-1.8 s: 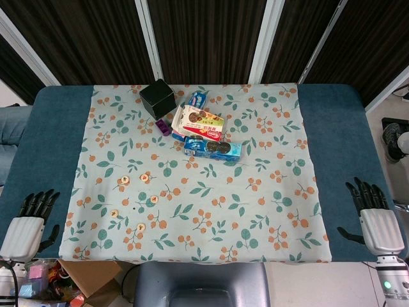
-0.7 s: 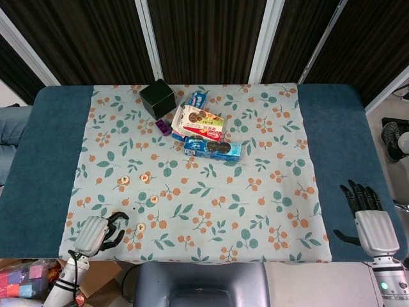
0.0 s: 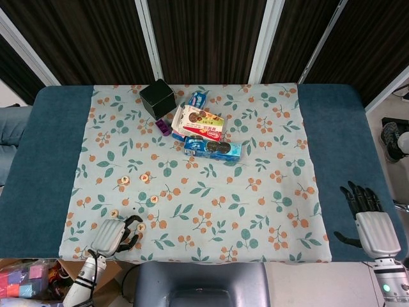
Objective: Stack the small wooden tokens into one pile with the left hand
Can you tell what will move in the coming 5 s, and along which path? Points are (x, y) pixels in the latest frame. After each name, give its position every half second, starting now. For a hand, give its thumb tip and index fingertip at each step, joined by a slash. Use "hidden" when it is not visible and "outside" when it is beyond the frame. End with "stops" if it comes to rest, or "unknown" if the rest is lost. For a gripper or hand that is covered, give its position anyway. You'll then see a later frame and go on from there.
round wooden token with dark character: (141, 227) (141, 228) (141, 229) (141, 229) (140, 227) (118, 213) (113, 211) (113, 212) (113, 212) hidden hidden
left robot hand: (137, 235)/(142, 221) (138, 235)/(141, 222) (139, 234)/(141, 224) (140, 235)/(142, 225) (138, 232)/(140, 223) (116, 219)/(117, 208) (111, 216)/(112, 206) (111, 217)/(113, 208) (111, 217)/(114, 204) (125, 213)/(128, 198) (150, 206)/(153, 191)

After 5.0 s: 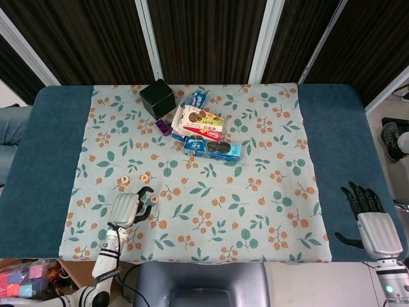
round wooden token with red character: (154, 199) (154, 199) (154, 200) (153, 200) (142, 195) (118, 202) (113, 208) (111, 210) stops
left robot hand: (150, 206)/(153, 191) (152, 205)/(155, 192) (153, 205)/(156, 194) (154, 205)/(156, 196) (141, 200)/(143, 191) (118, 207)/(120, 197) (113, 213)/(115, 203) (111, 215)/(113, 206) (112, 216)/(113, 207) (111, 215)/(113, 205) (110, 197)/(112, 185)

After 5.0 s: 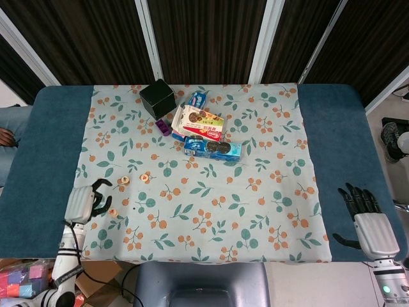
round wooden token with dark character: (125, 180) (125, 180) (125, 180) (125, 180) (125, 180) (124, 181) (118, 190) (111, 205) (108, 210) (112, 210) (112, 210)
left robot hand: (110, 197)/(112, 185) (120, 180)/(121, 170) (125, 185)/(126, 171) (125, 185)/(127, 174) (126, 185)/(127, 176) (124, 186)/(126, 176) (118, 195)/(120, 185) (110, 210)/(112, 200) (108, 215)/(111, 205) (111, 216)/(114, 206) (112, 216)/(114, 205)

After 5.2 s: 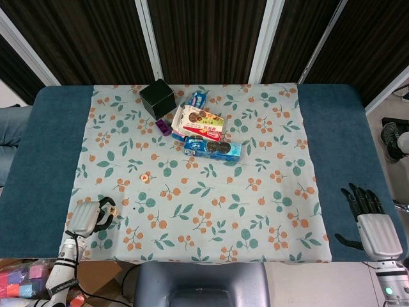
round wooden token with red character: (144, 178) (144, 178) (144, 178) (144, 178) (144, 178) (144, 179) (143, 179) (140, 180) (132, 186) (120, 199) (113, 206)
left robot hand: (112, 216)/(114, 205) (112, 212)/(115, 200) (135, 181)/(138, 169) (145, 182)/(147, 170) (145, 184)/(147, 173) (145, 184)/(146, 175) (144, 184)/(146, 176) (141, 185)/(143, 176) (132, 191)/(134, 182) (121, 205)/(123, 195) (113, 211)/(116, 202)

